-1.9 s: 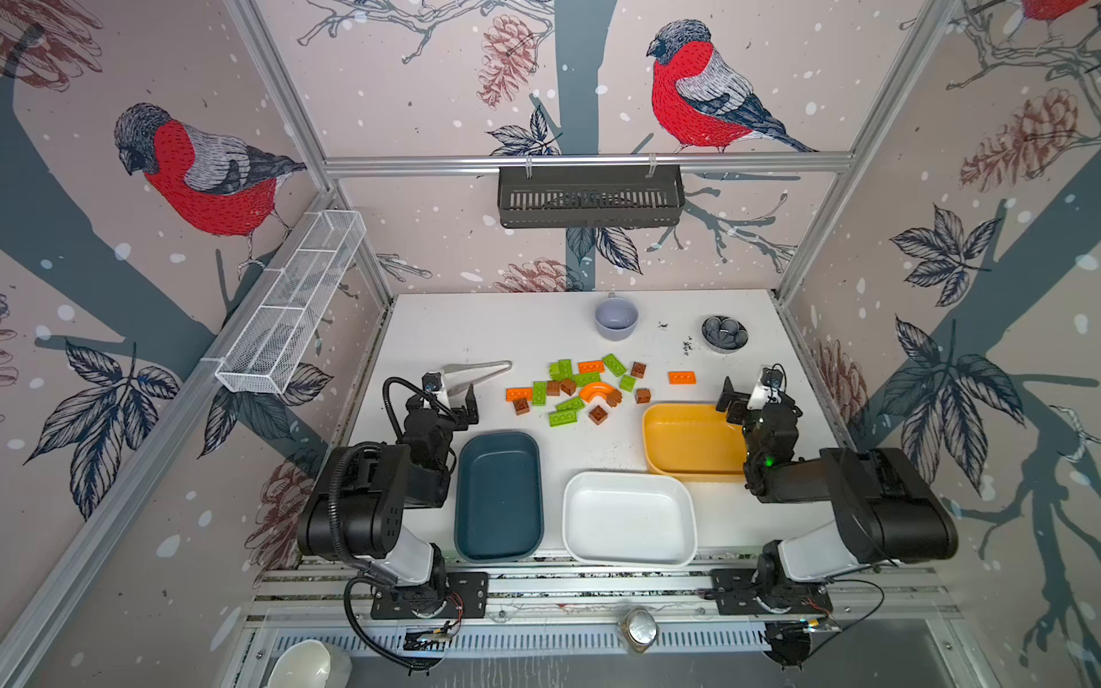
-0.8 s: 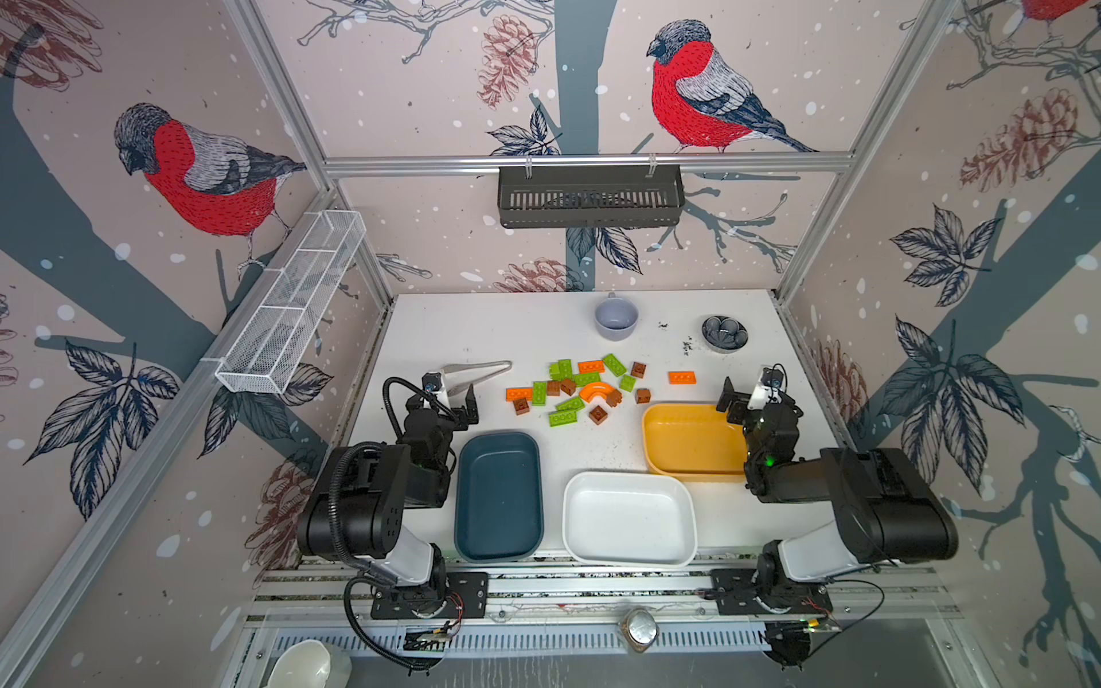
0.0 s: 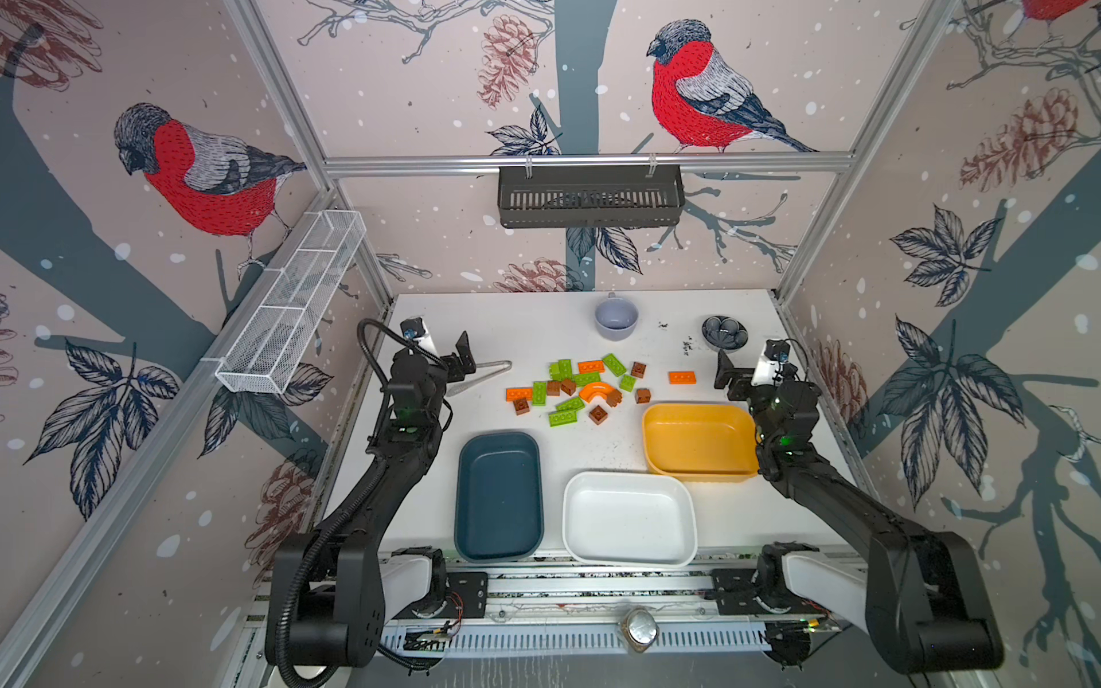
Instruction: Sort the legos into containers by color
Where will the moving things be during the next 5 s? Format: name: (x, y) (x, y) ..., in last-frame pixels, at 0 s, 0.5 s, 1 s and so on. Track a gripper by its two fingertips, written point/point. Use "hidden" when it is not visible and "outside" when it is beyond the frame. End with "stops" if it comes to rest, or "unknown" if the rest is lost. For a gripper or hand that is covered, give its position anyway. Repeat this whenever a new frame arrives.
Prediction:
brown square lego: (521, 406) hidden hidden hidden hidden hidden hidden hidden (513, 476) stops
robot's left gripper: (421, 341)/(465, 334) (477, 373)/(513, 362) (510, 397)/(536, 391) (508, 408)/(528, 404) (512, 404)/(525, 402) (501, 390)/(515, 388) (481, 463)/(502, 459) (485, 419)/(521, 415) (495, 382)/(525, 404) (510, 372)/(527, 399) (513, 383)/(523, 402)
robot's right gripper: (721, 351)/(765, 351) (669, 361)/(705, 347) (635, 391)/(660, 370) (632, 398)/(655, 378) (631, 399)/(655, 378) (630, 392)/(653, 370) (626, 392)/(646, 371) (627, 394)/(647, 372) (633, 395)/(654, 373) stops

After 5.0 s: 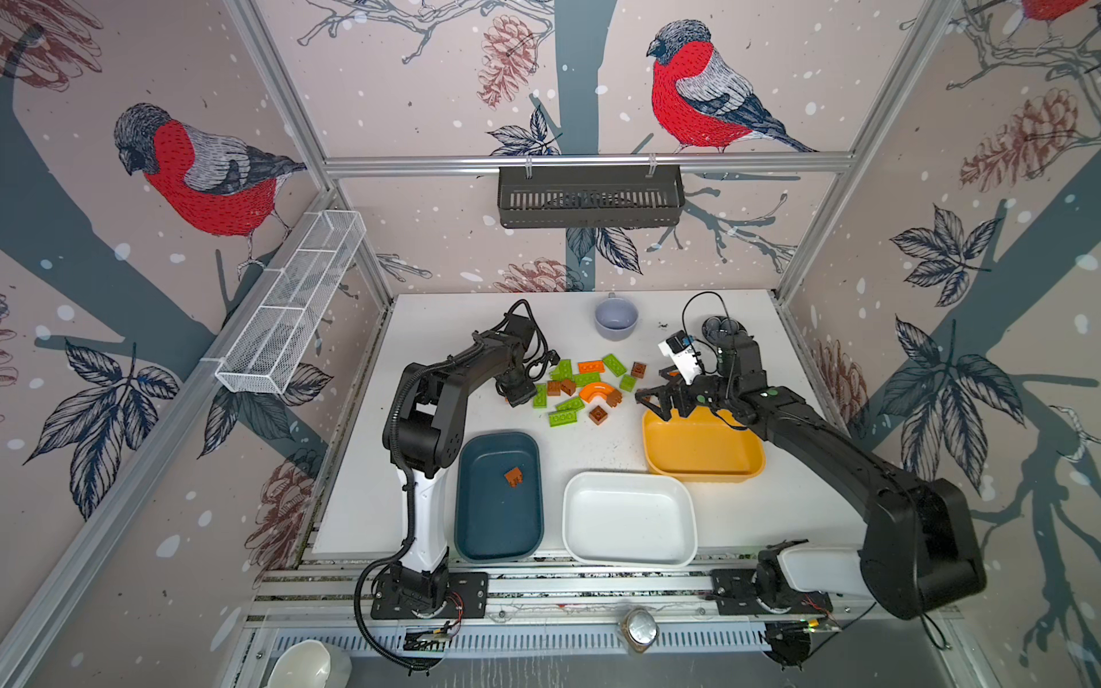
orange rectangular lego: hidden hidden hidden (597, 463) (597, 498) stops
green rectangular lego: (538, 392) (538, 392) (538, 392) hidden (538, 392) hidden hidden hidden (535, 392) hidden (659, 389)
robot's left gripper: (513, 383)/(523, 402) (515, 385)/(521, 395) (537, 372)/(545, 381) (592, 442)/(600, 454) (592, 483)/(605, 505) (570, 416)/(591, 440) (528, 390)/(553, 401) (526, 393)/(550, 400) (530, 394)/(542, 397) (576, 351)/(588, 354) (651, 394)/(662, 399)
robot's right gripper: (637, 395)/(659, 374) (637, 396)/(659, 375) (639, 393)/(661, 373) (654, 386)/(677, 367) (657, 391)/(681, 371) (656, 390)/(680, 371) (654, 386)/(678, 369) (651, 386)/(674, 370) (651, 386)/(675, 370) (665, 377)/(690, 363) (688, 384)/(715, 377)

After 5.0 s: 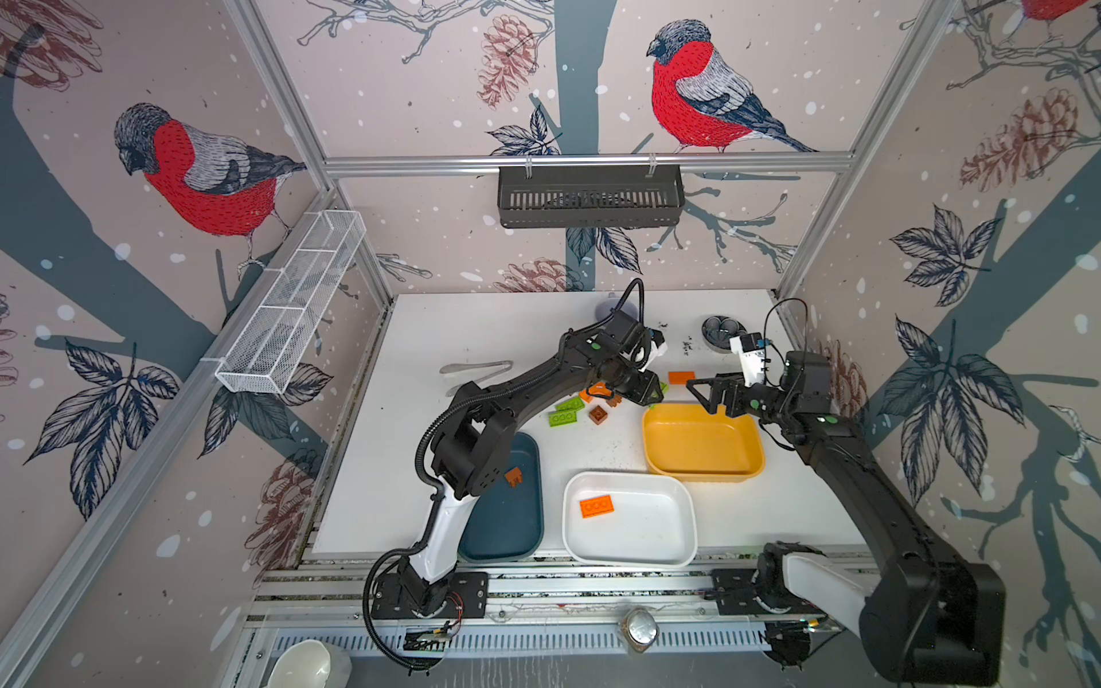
green rectangular lego: (659, 389) (663, 429) (664, 445) stops
green square lego: hidden hidden (554, 370) hidden hidden hidden hidden hidden (661, 430) stops
robot's left gripper: (651, 394)/(662, 399) (653, 403)/(677, 415) (577, 367)/(602, 376) (546, 364)/(571, 365) (542, 367)/(560, 367) (542, 369)/(554, 369) (550, 356)/(559, 357) (649, 382)/(658, 385) (658, 409)/(682, 420) (582, 368)/(607, 377) (543, 381)/(566, 386)
robot's right gripper: (688, 384)/(715, 377) (694, 388)/(722, 384) (683, 383)/(709, 379) (664, 383)/(688, 377) (658, 384)/(682, 377) (657, 385)/(681, 379) (663, 380)/(687, 374) (684, 380)/(711, 376) (696, 380)/(725, 379) (691, 380)/(719, 378) (684, 381)/(712, 379)

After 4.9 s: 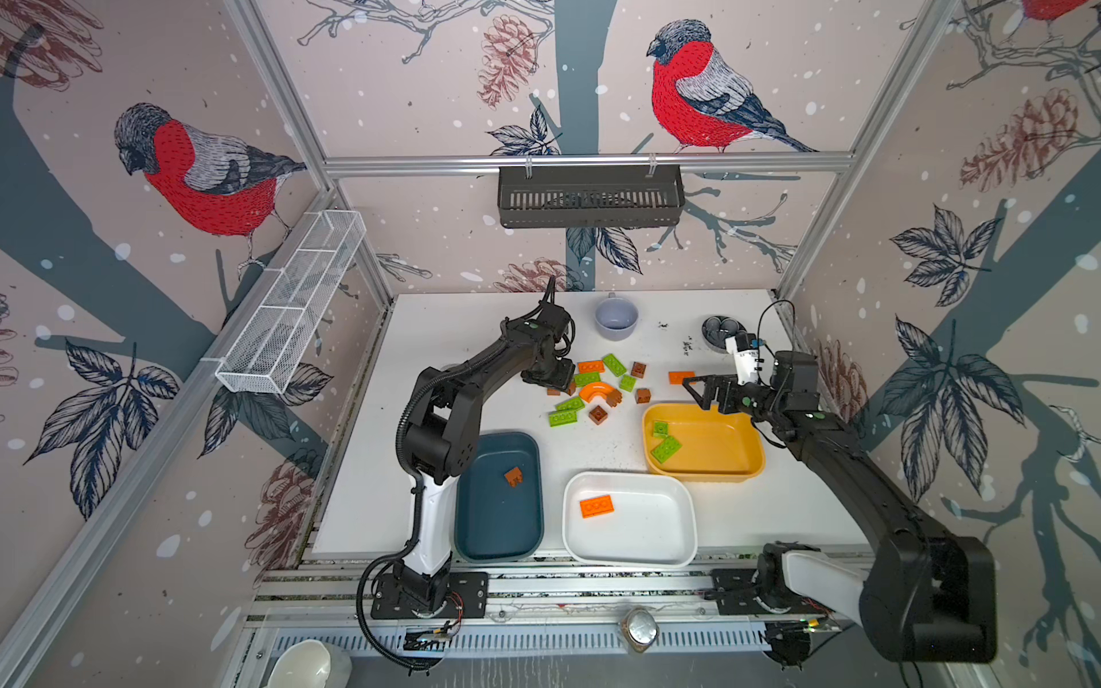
brown square lego: (552, 387) (551, 387) (550, 387) (547, 387) hidden (498, 459) (483, 473) stops
robot's left gripper: (544, 380)/(568, 386) (544, 383)/(563, 388) (548, 383)/(561, 386) (543, 375)/(555, 377) (514, 404)/(528, 406) (491, 456)/(508, 455) (508, 413)/(536, 413) (557, 380)/(582, 380) (564, 380)/(581, 380) (562, 383)/(574, 384) (561, 383)/(570, 384)
robot's right gripper: (685, 381)/(712, 379) (684, 382)/(711, 380) (683, 383)/(710, 381) (682, 382)/(709, 381) (665, 381)/(690, 375) (658, 379)/(682, 372) (665, 380)/(690, 373) (672, 380)/(697, 375) stops

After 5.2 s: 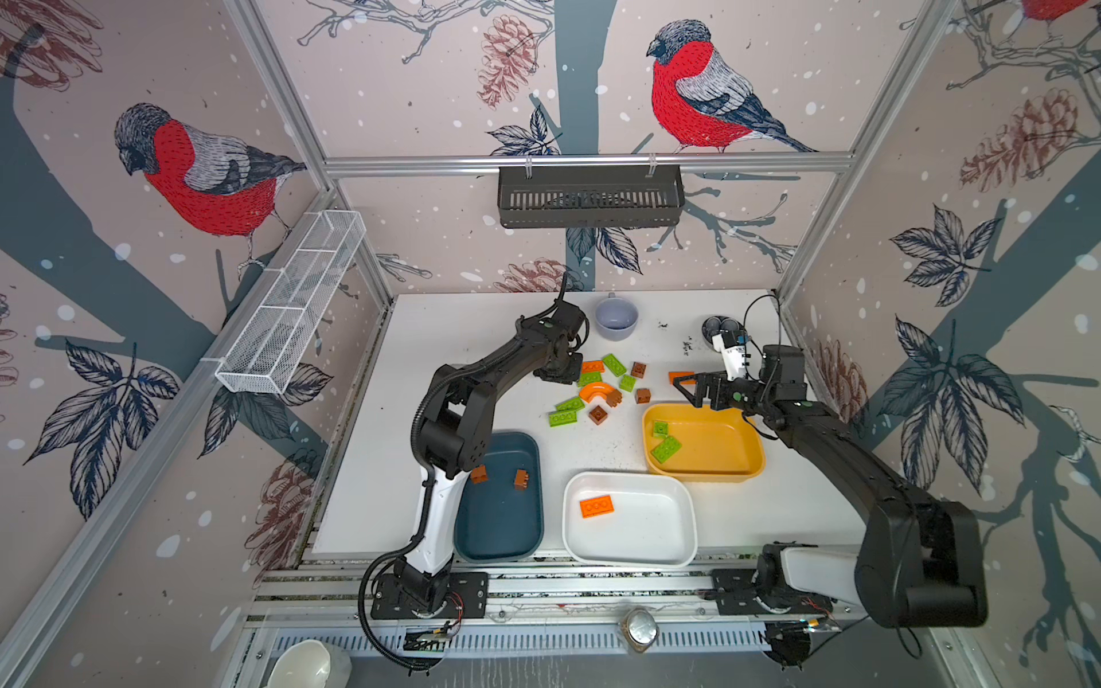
green rectangular lego: hidden (566, 366) (566, 366) (566, 366) (566, 366) (566, 366) (564, 366) hidden (657, 418) (666, 433) (680, 458)
robot's left gripper: (559, 376)/(568, 378) (509, 415)/(520, 415) (488, 459)/(504, 458) (514, 397)/(540, 397) (549, 363)/(571, 364) (556, 361)/(576, 363) (560, 366)/(571, 367) (575, 357)/(587, 359) (655, 403)/(666, 406) (652, 412)/(677, 423) (572, 395)/(595, 411)
robot's right gripper: (676, 380)/(701, 377) (660, 382)/(683, 375) (648, 384)/(669, 373) (658, 379)/(681, 370) (664, 376)/(688, 369) (669, 377)/(694, 371) (669, 379)/(694, 373) (673, 378)/(699, 372) (695, 386)/(723, 386) (703, 388)/(732, 390) (685, 385)/(711, 383)

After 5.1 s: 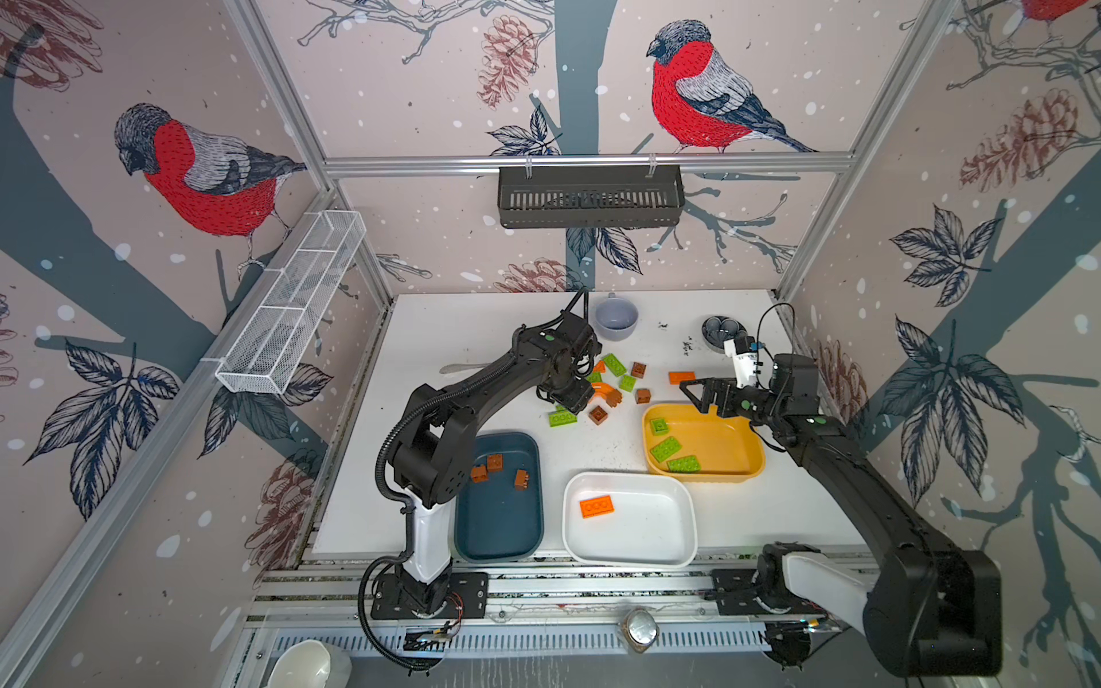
robot's left gripper: (562, 392)/(584, 408) (554, 404)/(569, 418) (555, 408)/(567, 418) (553, 411)/(567, 423) (551, 418)/(566, 431) (555, 419)/(575, 437) (561, 421)/(576, 442) (565, 427)/(574, 442) (561, 429)/(571, 444) (558, 434)/(565, 443) (587, 396)/(596, 405)

